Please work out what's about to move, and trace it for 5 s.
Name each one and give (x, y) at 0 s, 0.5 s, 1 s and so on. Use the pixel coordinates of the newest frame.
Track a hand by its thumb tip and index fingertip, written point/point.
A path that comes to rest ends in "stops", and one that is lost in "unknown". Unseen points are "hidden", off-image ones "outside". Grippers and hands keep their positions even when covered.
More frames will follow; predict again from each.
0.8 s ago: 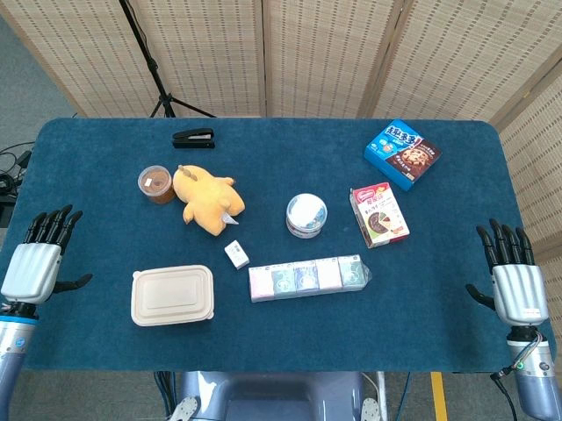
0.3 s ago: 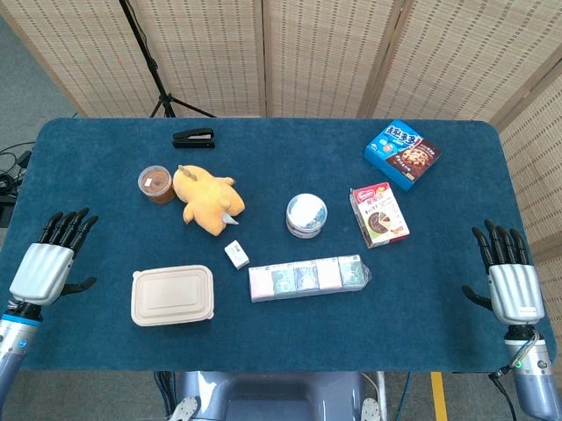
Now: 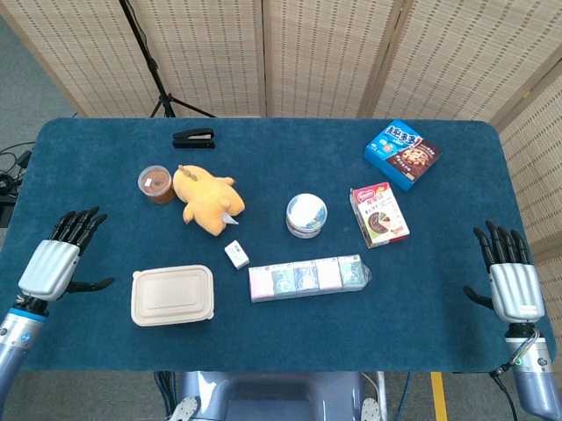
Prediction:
left robot hand: (113, 280)/(106, 216) (140, 249)/(130, 190) (185, 207)/(179, 156) (217, 201)/(211, 156) (235, 208)/(231, 166) (247, 225)/(247, 181) (255, 240)/(261, 192) (253, 236)/(256, 189) (241, 216)/(237, 174) (236, 207)/(232, 163) (252, 224)/(251, 179)

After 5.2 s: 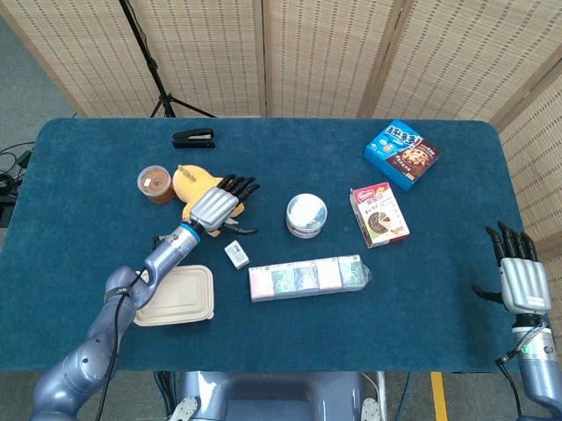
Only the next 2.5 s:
left robot hand: (258, 231)/(259, 186) (238, 210)/(232, 170) (229, 200)/(220, 160) (214, 186)/(208, 137) (167, 202)/(161, 142) (126, 232)/(112, 168)
right robot hand: (472, 286)/(487, 227) (471, 287)/(484, 229) (471, 286)/(484, 228) (468, 287)/(482, 228) (464, 291)/(478, 231) (463, 296)/(475, 234)

